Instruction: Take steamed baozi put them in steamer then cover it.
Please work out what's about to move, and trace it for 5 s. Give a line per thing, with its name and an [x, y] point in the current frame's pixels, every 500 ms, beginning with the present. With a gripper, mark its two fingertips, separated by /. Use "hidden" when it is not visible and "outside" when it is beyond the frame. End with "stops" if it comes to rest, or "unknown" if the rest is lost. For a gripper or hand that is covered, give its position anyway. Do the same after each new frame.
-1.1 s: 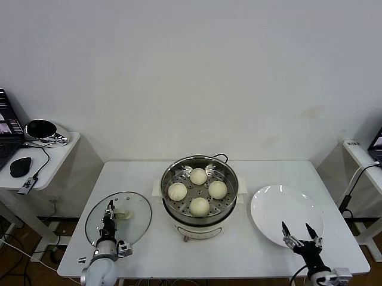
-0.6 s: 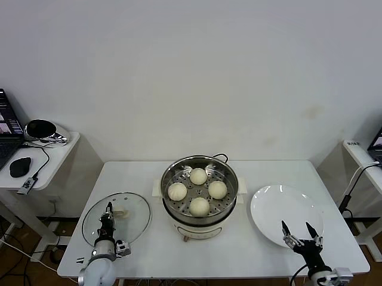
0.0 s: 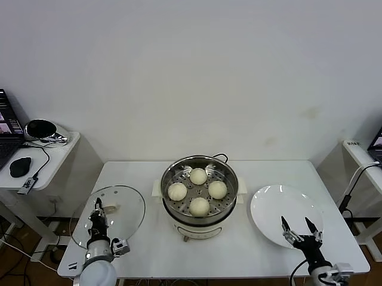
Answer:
glass lid with cream handle: [107, 217] [101, 207] [119, 194] [157, 183] [192, 179] [200, 181] [200, 185] stops
robot's left gripper: [102, 196]/[103, 197] [84, 185]/[85, 187] [109, 170]/[110, 171] [149, 156]/[150, 158] [187, 153]/[188, 155] [196, 157]/[196, 158] [196, 161]/[196, 163] [195, 163]/[195, 164] [196, 163]/[196, 166] [199, 157]/[201, 172] [192, 157]/[196, 176]
robot's right gripper: [305, 218]/[283, 217] [306, 216]/[285, 215] [311, 216]/[289, 214] [314, 218]/[292, 215] stops

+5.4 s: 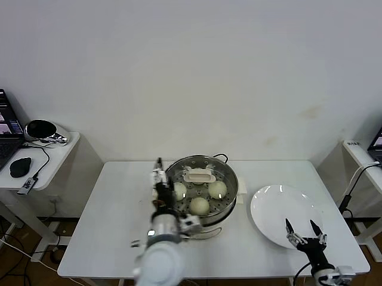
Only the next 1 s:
robot's left gripper: [163, 157]/[174, 176] [107, 183]/[132, 194] [109, 220]/[135, 223]
robot's right gripper: [310, 221]/[288, 219] [295, 222]/[272, 222] [291, 229]/[268, 229]

